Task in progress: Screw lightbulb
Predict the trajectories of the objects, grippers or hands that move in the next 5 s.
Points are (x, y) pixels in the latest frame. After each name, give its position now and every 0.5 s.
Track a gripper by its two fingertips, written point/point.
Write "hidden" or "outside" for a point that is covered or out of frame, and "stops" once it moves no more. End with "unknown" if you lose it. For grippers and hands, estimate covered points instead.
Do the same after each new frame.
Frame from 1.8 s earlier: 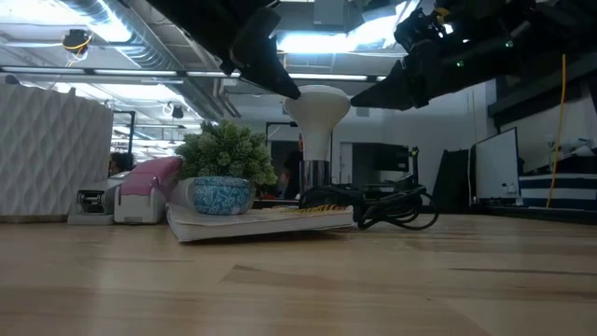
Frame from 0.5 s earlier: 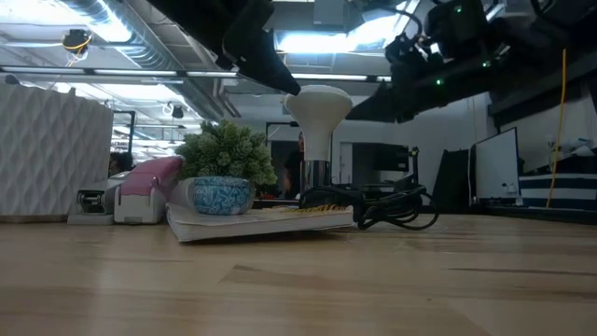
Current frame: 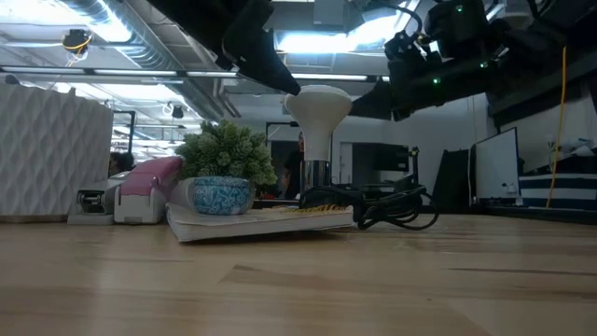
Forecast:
bundled black power cord: (368, 206) (368, 206) (368, 206) (364, 205) (356, 205) (360, 206) (369, 206) stops
white notebook with yellow tassel: (259, 222) (259, 222) (259, 222) (259, 222) (229, 223) (216, 223) stops
robot's left gripper: (297, 89)/(297, 89) (298, 93)/(298, 93) (297, 98)/(297, 98) (288, 104)/(288, 104) (279, 111)/(279, 111) (277, 108)/(277, 108) (277, 99)/(277, 99) (277, 96)/(277, 96) (294, 96)/(294, 96) (292, 106)/(292, 106) (272, 99)/(272, 99)
robot's right gripper: (342, 111)/(342, 111) (341, 107)/(341, 108) (341, 107)/(341, 108) (341, 106)/(341, 106) (348, 97)/(348, 97) (345, 100)/(345, 100) (354, 101)/(354, 101) (353, 100)/(354, 101) (350, 84)/(350, 85) (352, 88)/(352, 88) (348, 107)/(348, 107)

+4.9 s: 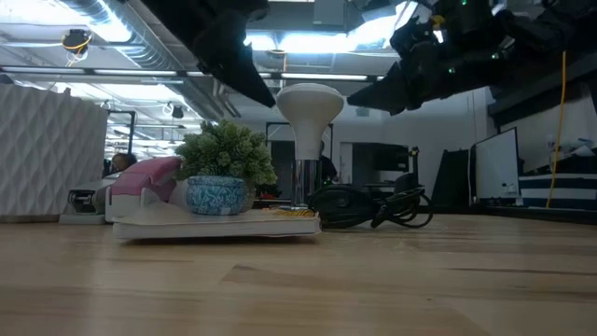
bundled black power cord: (369, 206) (369, 206) (369, 206) (369, 206) (369, 206) (369, 206) (369, 206) (369, 206) (342, 202) (322, 199) (323, 199)
robot's left gripper: (273, 104)/(273, 104) (274, 98)/(274, 98) (284, 90)/(284, 90) (272, 111)/(272, 111) (272, 106)/(272, 106) (273, 105)/(273, 105) (286, 89)/(286, 89) (285, 91)/(285, 91) (282, 99)/(282, 99) (277, 108)/(277, 108) (278, 91)/(278, 91)
robot's right gripper: (349, 100)/(349, 100) (346, 108)/(346, 109) (347, 103)/(347, 104) (349, 92)/(348, 93) (350, 86)/(350, 86) (348, 103)/(348, 103) (342, 107)/(342, 107) (340, 107)/(340, 108) (341, 106)/(341, 107) (342, 102)/(342, 102) (348, 91)/(348, 91)

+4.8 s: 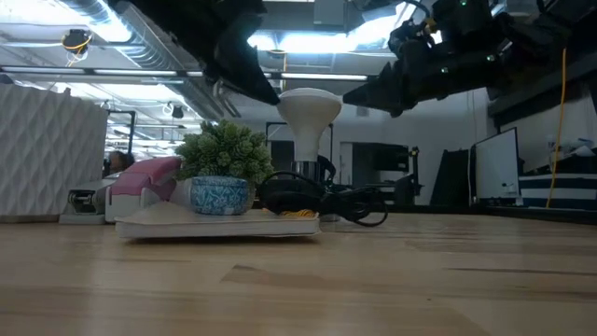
bundled black power cord: (323, 199) (323, 199) (323, 199) (323, 199) (323, 199) (323, 199) (323, 199) (323, 199) (328, 199) (337, 200) (345, 201)
blue patterned tape roll: (220, 195) (220, 195) (220, 195) (220, 195) (220, 195) (220, 195) (220, 195) (220, 195) (224, 195) (231, 196) (238, 196)
robot's left gripper: (277, 102)/(277, 102) (277, 84)/(277, 84) (273, 86)/(273, 86) (271, 96)/(271, 96) (274, 103)/(274, 103) (274, 103)/(274, 103) (274, 103)/(274, 103) (282, 92)/(282, 92) (285, 105)/(285, 105) stops
robot's right gripper: (344, 98)/(344, 98) (353, 78)/(353, 79) (357, 64)/(357, 65) (353, 80)/(353, 80) (346, 83)/(346, 83) (347, 84)/(347, 84) (347, 80)/(347, 80) (347, 78)/(347, 79) (347, 87)/(347, 87) (345, 108)/(345, 108) (348, 112)/(348, 112)

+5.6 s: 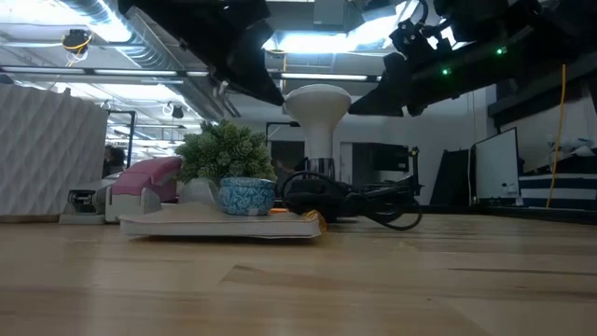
robot's left gripper: (283, 101)/(283, 101) (280, 100)/(280, 100) (285, 101)/(285, 101) (287, 103)/(287, 103) (290, 99)/(290, 99) (293, 97)/(293, 97) (295, 99)/(295, 99) (298, 111)/(298, 111) (297, 111)/(297, 111) (291, 115)/(291, 115) (294, 107)/(294, 107)
robot's right gripper: (348, 109)/(349, 109) (354, 85)/(355, 85) (354, 84)/(354, 85) (355, 91)/(355, 91) (355, 87)/(355, 87) (358, 77)/(358, 78) (357, 78)/(357, 78) (350, 92)/(350, 93) (348, 99)/(348, 100) (351, 106)/(351, 106) (353, 111)/(353, 111)

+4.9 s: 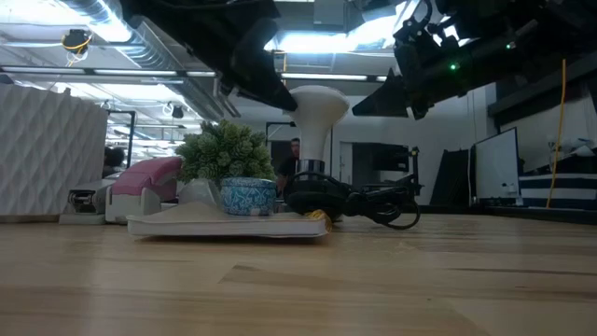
robot's left gripper: (295, 107)/(295, 107) (287, 111)/(287, 111) (266, 110)/(266, 110) (270, 109)/(270, 109) (282, 102)/(282, 102) (285, 102)/(285, 102) (284, 100)/(284, 100) (288, 94)/(288, 94) (281, 92)/(281, 92) (281, 95)/(281, 95) (286, 101)/(286, 101)
robot's right gripper: (353, 111)/(353, 111) (353, 109)/(353, 109) (350, 103)/(350, 104) (351, 87)/(351, 88) (341, 86)/(341, 86) (342, 95)/(342, 95) (344, 103)/(345, 104) (348, 107)/(348, 107) (349, 95)/(349, 95) (348, 71)/(348, 72) (342, 93)/(342, 93)

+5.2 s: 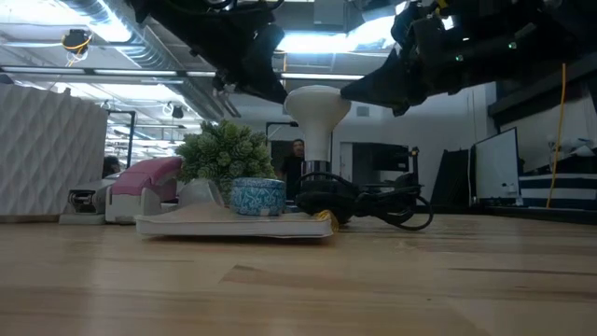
robot's left gripper: (289, 101)/(289, 101) (289, 97)/(289, 97) (292, 89)/(292, 89) (295, 85)/(295, 85) (294, 84)/(294, 84) (288, 88)/(288, 88) (282, 104)/(282, 104) (284, 104)/(284, 104) (285, 100)/(285, 100) (288, 93)/(288, 93) (286, 90)/(286, 90)
robot's right gripper: (342, 94)/(342, 95) (344, 103)/(344, 104) (347, 107)/(347, 108) (347, 107)/(347, 107) (349, 120)/(349, 121) (349, 91)/(349, 92) (345, 76)/(345, 76) (346, 90)/(346, 90) (346, 94)/(347, 94) (350, 100)/(350, 100) (349, 99)/(350, 99)

